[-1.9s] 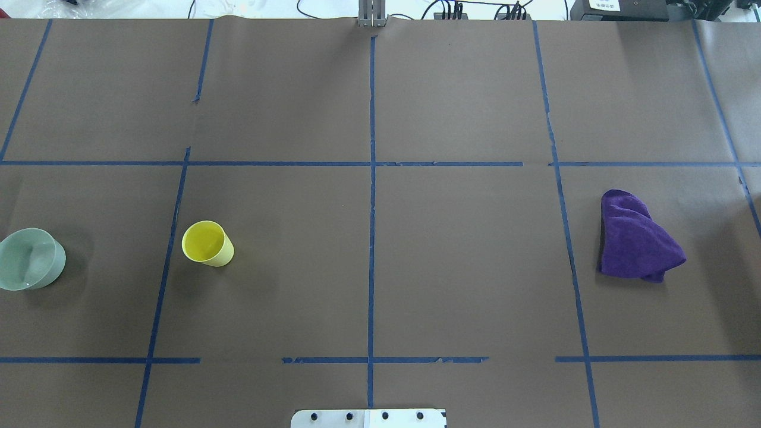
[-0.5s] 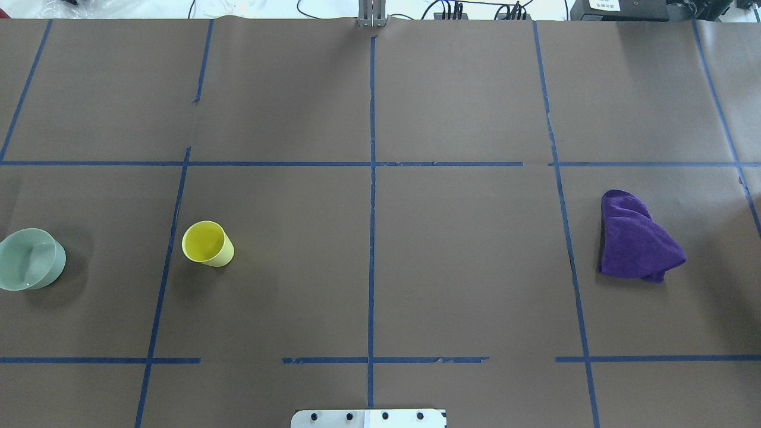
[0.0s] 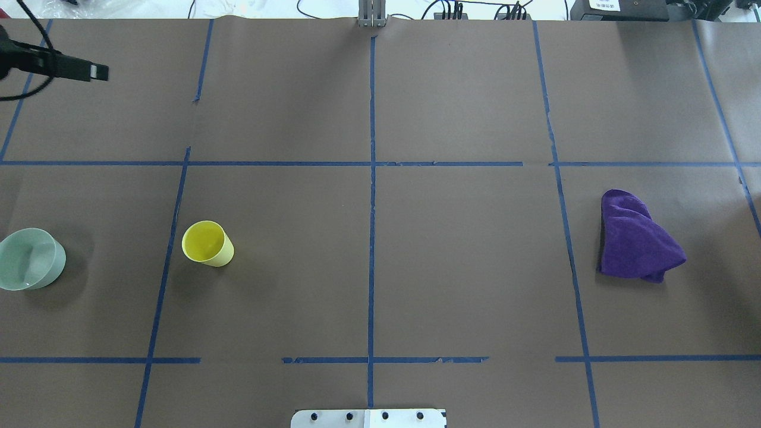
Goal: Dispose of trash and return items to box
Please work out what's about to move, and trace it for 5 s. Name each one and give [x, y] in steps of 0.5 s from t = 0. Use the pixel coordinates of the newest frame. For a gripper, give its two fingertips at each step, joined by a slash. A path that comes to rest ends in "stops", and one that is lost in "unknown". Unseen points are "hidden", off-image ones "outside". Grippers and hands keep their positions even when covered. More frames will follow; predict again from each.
yellow cup: [208, 244] [208, 244] [208, 244] [209, 243] [185, 221] [153, 193] hidden hidden hidden hidden hidden
left gripper: [107, 74]/[99, 73] [192, 154]/[185, 151] [212, 211]/[205, 213] [206, 230]/[199, 232] [172, 217]/[165, 218] [132, 187]/[126, 188] outside outside outside outside outside

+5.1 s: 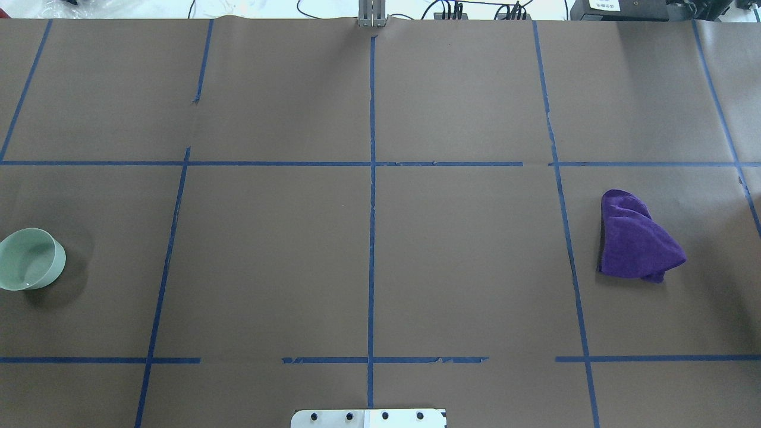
purple cloth: [636, 239] [636, 239] [636, 239] [636, 239] [636, 239] [636, 239] [634, 238] [682, 231] hidden hidden hidden
right gripper: outside outside outside [648, 216]/[658, 224] [645, 230]/[655, 237] [647, 239]/[657, 247] [650, 239]/[657, 246] [693, 211]/[700, 217] outside outside outside

